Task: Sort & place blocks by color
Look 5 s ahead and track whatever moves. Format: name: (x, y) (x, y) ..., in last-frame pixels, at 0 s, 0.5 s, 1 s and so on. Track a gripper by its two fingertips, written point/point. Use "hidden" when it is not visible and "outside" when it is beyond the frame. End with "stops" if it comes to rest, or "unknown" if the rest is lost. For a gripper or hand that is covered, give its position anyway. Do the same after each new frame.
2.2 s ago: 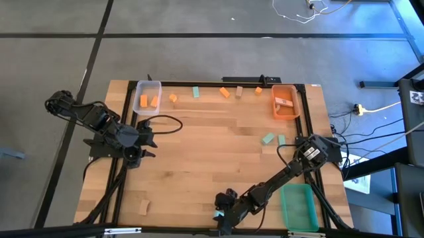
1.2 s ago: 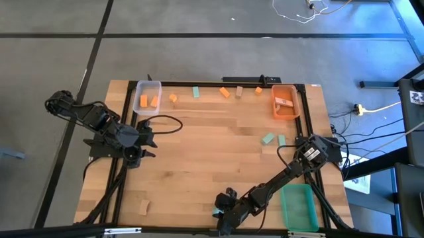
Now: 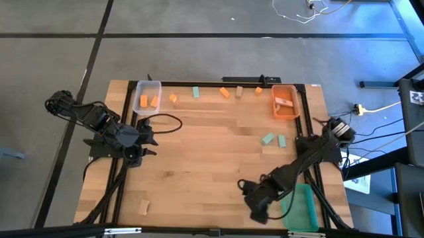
robot's left gripper: (158, 146)/(157, 153) (162, 142)/(161, 150) (165, 141)/(164, 149) (165, 140)/(164, 148) (166, 131)/(167, 139) (167, 114)/(169, 121) (167, 102)/(170, 108) (177, 103)/(180, 109) (181, 104)/(184, 110) stops
robot's right gripper: (256, 208)/(257, 202) (288, 199)/(289, 192) (296, 202)/(296, 195) (296, 202)/(297, 191) (286, 194)/(288, 183) (262, 169)/(265, 160) (269, 141)/(265, 132) (272, 142)/(267, 134) (270, 145)/(265, 138) (268, 148)/(263, 142) (266, 146)/(263, 142)

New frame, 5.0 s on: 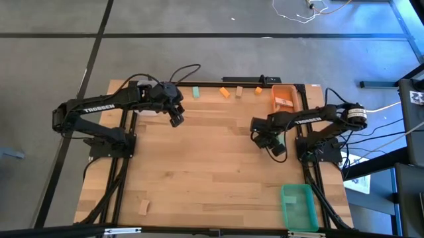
teal block: hidden hidden (286, 171) (294, 193) (299, 205) (296, 212) (293, 216) stops
robot's right gripper: (267, 147)/(263, 142) (260, 141)/(258, 136) (270, 167)/(270, 161) (285, 202)/(287, 196) (287, 207)/(290, 202) (288, 208)/(293, 200) (285, 185)/(294, 178) (289, 160)/(300, 159) (283, 144)/(294, 145) (277, 138)/(287, 139) (276, 137)/(286, 141)

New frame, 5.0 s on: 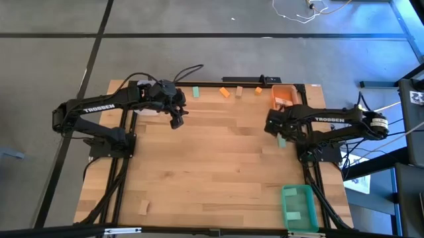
teal block: (282, 141) (280, 141) (271, 136) (272, 134) (272, 133) (272, 133) hidden hidden (301, 197) (299, 199) (297, 202)
robot's right gripper: (276, 137)/(286, 141) (276, 142)/(285, 146) (265, 135)/(273, 139) (270, 133)/(279, 135) (268, 137)/(277, 137) (269, 136)/(274, 136) (259, 136)/(264, 134) (267, 156)/(272, 154) (291, 190)/(297, 189) (294, 209)/(300, 208) (293, 209)/(301, 207)

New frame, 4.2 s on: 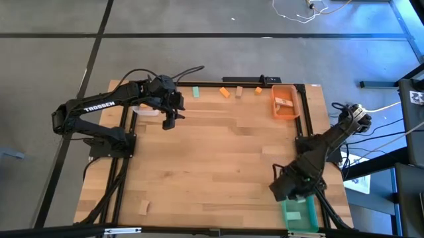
teal block: (301, 197) (298, 200) (296, 203) stops
robot's left gripper: (185, 110)/(185, 117) (185, 110)/(185, 117) (185, 110)/(185, 116) (186, 96)/(189, 101) (185, 90)/(189, 94) (171, 91)/(176, 94) (172, 94)/(177, 97) (171, 96)/(176, 98) (168, 98)/(173, 100) (167, 96)/(172, 99) (169, 92)/(176, 97)
robot's right gripper: (297, 199)/(304, 198) (295, 209)/(301, 207) (291, 209)/(302, 207) (281, 196)/(292, 195) (266, 161)/(276, 159) (261, 138)/(271, 134) (258, 129)/(266, 124) (234, 123)/(240, 115) (227, 120)/(233, 113) stops

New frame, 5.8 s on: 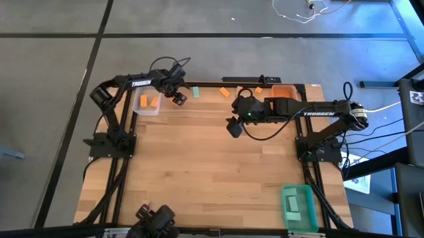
small orange block: (172, 98) hidden hidden hidden hidden hidden hidden (151, 97) stops
robot's left gripper: (171, 94)/(178, 99) (171, 96)/(177, 102) (171, 96)/(175, 100) (171, 97)/(174, 101) (149, 93)/(153, 95) (143, 93)/(149, 95) (142, 95)/(149, 99) (135, 121)/(141, 124) (138, 138)/(144, 141) (145, 168)/(152, 171) (142, 192)/(150, 195)

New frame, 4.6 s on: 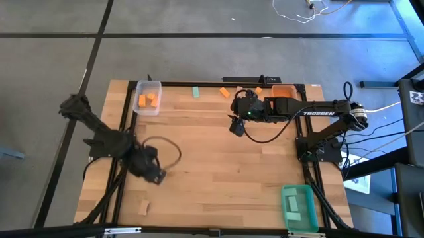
plain wooden block: (144, 207) hidden hidden hidden hidden hidden hidden hidden (188, 134) (189, 134) (192, 135)
robot's left gripper: (146, 175)/(153, 179) (139, 196)/(147, 198) (140, 203)/(147, 206) (142, 205)/(149, 208) (145, 204)/(150, 207) (154, 188)/(159, 190) (169, 153)/(172, 157) (187, 139)/(187, 144) (192, 133)/(191, 137) (192, 134)/(191, 138) (194, 136)/(193, 140)
robot's right gripper: (228, 116)/(233, 106) (228, 116)/(233, 106) (228, 116)/(232, 106) (229, 113)/(233, 104) (229, 113)/(233, 104) (227, 112)/(231, 103) (225, 124)/(224, 113) (220, 126)/(218, 115) (207, 137)/(202, 127) (196, 139)/(192, 130) (193, 139)/(189, 130)

